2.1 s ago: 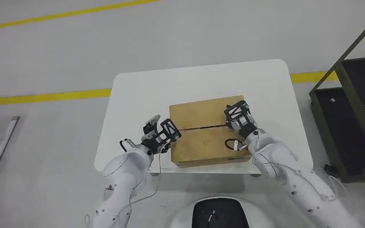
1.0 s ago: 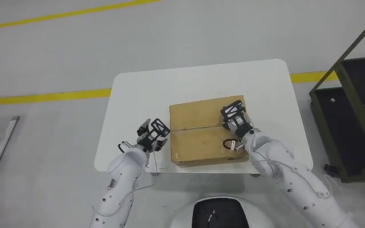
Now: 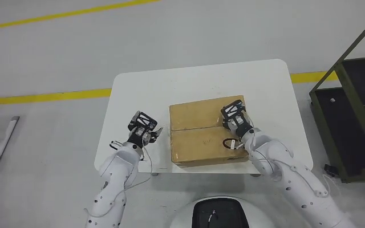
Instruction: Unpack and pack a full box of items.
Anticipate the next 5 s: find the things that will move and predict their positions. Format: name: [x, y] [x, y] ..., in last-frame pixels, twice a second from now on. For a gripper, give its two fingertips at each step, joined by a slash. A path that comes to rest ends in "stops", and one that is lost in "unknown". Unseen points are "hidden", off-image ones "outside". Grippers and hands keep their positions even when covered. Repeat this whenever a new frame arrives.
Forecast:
clear tape strip: [169, 135] [170, 135] [171, 131] [168, 124] [169, 119] [172, 114] [181, 116] [196, 120] [210, 124] stops
robot's left gripper: [135, 111]/[163, 130] [149, 122]/[168, 144] [147, 114]/[171, 132] [148, 110]/[176, 127] [148, 102]/[177, 120] [149, 88]/[181, 108] [156, 86]/[187, 109] [196, 86]/[221, 119] [210, 86]/[233, 123] [181, 89]/[209, 123] [139, 103]/[170, 128]
robot's right gripper: [223, 110]/[223, 109] [224, 108]/[224, 108] [223, 107]/[223, 107] [222, 107]/[223, 106] [222, 106]/[223, 106] [222, 107]/[222, 107] [227, 104]/[227, 104] [258, 92]/[258, 92] [276, 93]/[282, 93] [274, 102]/[283, 106] [271, 103]/[275, 111]

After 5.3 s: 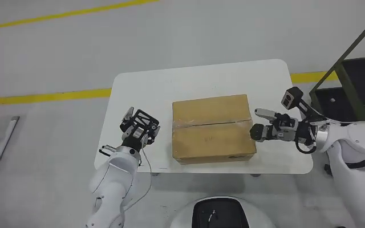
robot's left gripper: [127, 108]/[160, 128] [130, 106]/[164, 127] [145, 111]/[174, 137] [154, 113]/[180, 138] [153, 110]/[179, 134] [147, 108]/[174, 133] [167, 107]/[182, 124] [188, 118]/[189, 119] [191, 123]/[191, 123] [192, 123]/[192, 124] [186, 110]/[199, 133]
robot's right gripper: [257, 110]/[251, 134] [242, 112]/[242, 133] [234, 115]/[234, 115] [224, 106]/[224, 106] [226, 116]/[226, 116] [242, 116]/[243, 116] [240, 117]/[241, 117] [243, 117]/[243, 116] [242, 117]/[243, 117] [240, 117]/[251, 113] [259, 92]/[264, 92]

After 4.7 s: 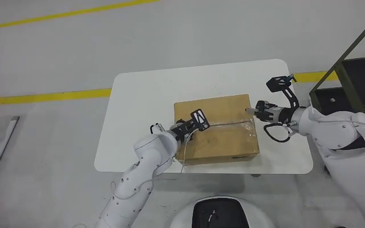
robot's left gripper: [193, 123]/[193, 124] [176, 106]/[196, 136] [124, 109]/[156, 128] [126, 115]/[129, 116] [110, 112]/[143, 124] [106, 112]/[145, 127] [106, 112]/[145, 127] [96, 111]/[138, 124] [85, 115]/[129, 124] stops
robot's right gripper: [245, 110]/[257, 108] [264, 87]/[265, 87] [265, 87]/[265, 87] [244, 97]/[244, 97] [190, 120]/[191, 120] [205, 115]/[205, 114] [229, 110]/[229, 110] [208, 112]/[208, 112] [187, 123]/[187, 122] [212, 118]/[212, 118] [241, 113]/[241, 113]

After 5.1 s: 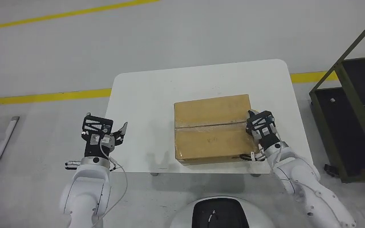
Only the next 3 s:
brown cardboard box: [215, 130] [215, 130] [215, 130] [215, 130] [210, 131] [205, 132] [205, 132]
clear tape strip: [214, 126] [214, 126] [214, 126] [214, 126] [209, 127] [205, 128] [205, 128]
robot's left gripper: [85, 115]/[129, 124] [85, 115]/[129, 124] [85, 115]/[129, 124] [85, 115]/[129, 124] [85, 115]/[129, 124] [99, 110]/[144, 123] [128, 124]/[155, 131]
robot's right gripper: [247, 112]/[248, 112] [192, 120]/[192, 120] [207, 122]/[208, 122] [265, 111]/[265, 111] [244, 127]/[244, 127] [305, 99]/[305, 99] [317, 120]/[317, 119]

